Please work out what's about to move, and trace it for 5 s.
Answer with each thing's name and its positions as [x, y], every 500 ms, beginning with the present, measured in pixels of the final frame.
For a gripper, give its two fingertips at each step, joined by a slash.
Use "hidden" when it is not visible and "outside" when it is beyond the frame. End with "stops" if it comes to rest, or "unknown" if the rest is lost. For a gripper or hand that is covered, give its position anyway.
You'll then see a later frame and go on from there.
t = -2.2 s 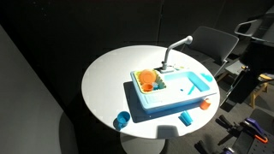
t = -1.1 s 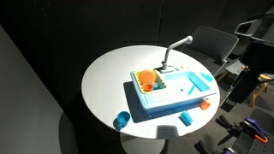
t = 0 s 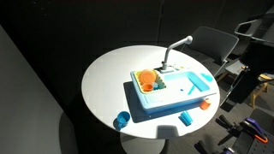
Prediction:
gripper: [231, 98]/[225, 110] [231, 98]/[225, 110] [231, 98]/[225, 110] [231, 97]/[225, 109] [225, 88]/[218, 97] [211, 68]/[202, 73] [200, 57]/[189, 61] [193, 53]/[185, 59] [192, 54]/[189, 62] [190, 52]/[189, 61] [184, 55]/[184, 66]

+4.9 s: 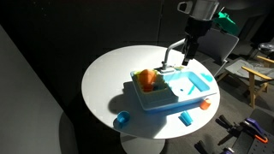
gripper: [185, 54]/[185, 65] [178, 59]/[179, 69] [169, 60]/[171, 71] [164, 64]/[168, 76] [162, 64]/[166, 76] [162, 64]/[165, 77] [162, 65]/[165, 77] [157, 68]/[160, 80] [151, 69]/[154, 81] [150, 72]/[153, 83] [148, 71]/[151, 82]

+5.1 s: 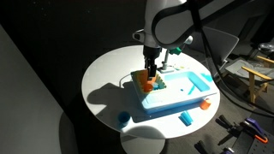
gripper: [147, 69]/[150, 80] [146, 61]/[148, 72] [148, 60]/[150, 70] [149, 62]/[151, 72] [151, 66]/[153, 75] [151, 67]/[153, 76] [151, 69]/[153, 78] [150, 72]/[152, 80] [150, 76]/[151, 79] stops

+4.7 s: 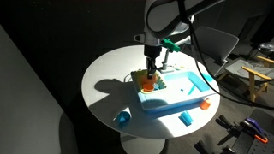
orange toy plate: [149, 79] [147, 80] [146, 79] [146, 72] [149, 69] [157, 71] [169, 73] [181, 74] [189, 71] [197, 67] [203, 63]
gripper: [150, 78]/[150, 78] [148, 78]/[148, 78] [148, 76]/[148, 77] [147, 69]/[147, 70] [151, 67]/[151, 68] [159, 68]/[159, 69] [173, 69]/[173, 70] [184, 73]/[184, 74] [191, 70]/[191, 71] [197, 67]/[197, 67] [203, 62]/[203, 63]

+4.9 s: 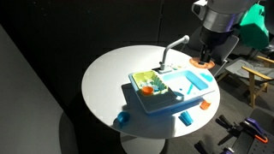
orange toy plate: [202, 63] [207, 62] [212, 61] [214, 62] [213, 62] [213, 64] [213, 66] [215, 67] [216, 68] [215, 69] [214, 70]
gripper: [202, 62]/[202, 63] [208, 60]/[207, 61] [213, 60]/[212, 61] [214, 61]/[213, 61] [212, 61]/[211, 61] [212, 62]/[212, 63] [212, 66]/[212, 66] [215, 66]/[214, 67] [216, 66]/[215, 67] [215, 67]/[215, 68] [214, 69]/[214, 70]

